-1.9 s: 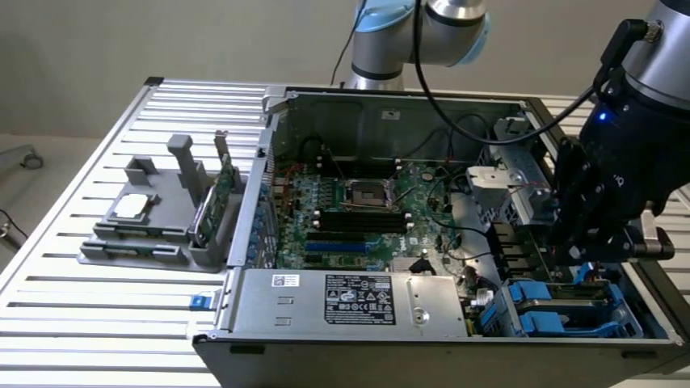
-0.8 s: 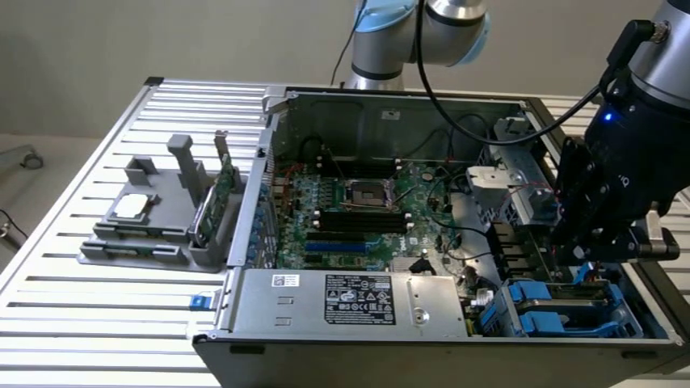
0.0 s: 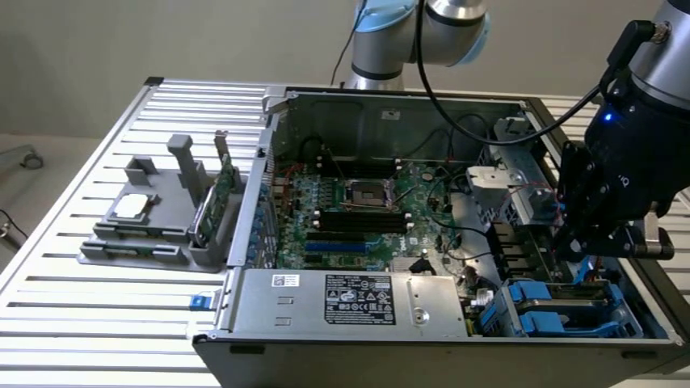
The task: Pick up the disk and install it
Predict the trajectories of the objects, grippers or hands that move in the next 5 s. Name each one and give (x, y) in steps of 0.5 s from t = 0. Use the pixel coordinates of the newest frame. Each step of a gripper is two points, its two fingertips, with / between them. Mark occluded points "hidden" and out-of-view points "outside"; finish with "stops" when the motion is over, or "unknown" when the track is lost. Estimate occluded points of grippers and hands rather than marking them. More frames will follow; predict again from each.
gripper: (565, 254)/(562, 248) (564, 254)/(562, 249) (566, 259)/(563, 254) (563, 266)/(561, 260) (559, 269)/(557, 263) (558, 270)/(555, 264) (558, 271)/(555, 266) (558, 273)/(555, 267) (559, 274)/(556, 268) stops

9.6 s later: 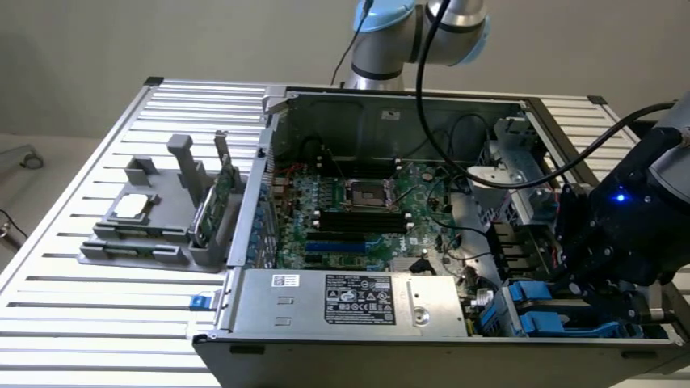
gripper: (562, 286)/(559, 281) (562, 287)/(560, 280) (566, 295)/(556, 272) (573, 304)/(554, 261) (574, 306)/(551, 254) (566, 303)/(544, 251) (559, 301)/(537, 248) (554, 298)/(533, 245) (545, 292)/(528, 249) (538, 281)/(530, 261) (535, 272)/(533, 269)

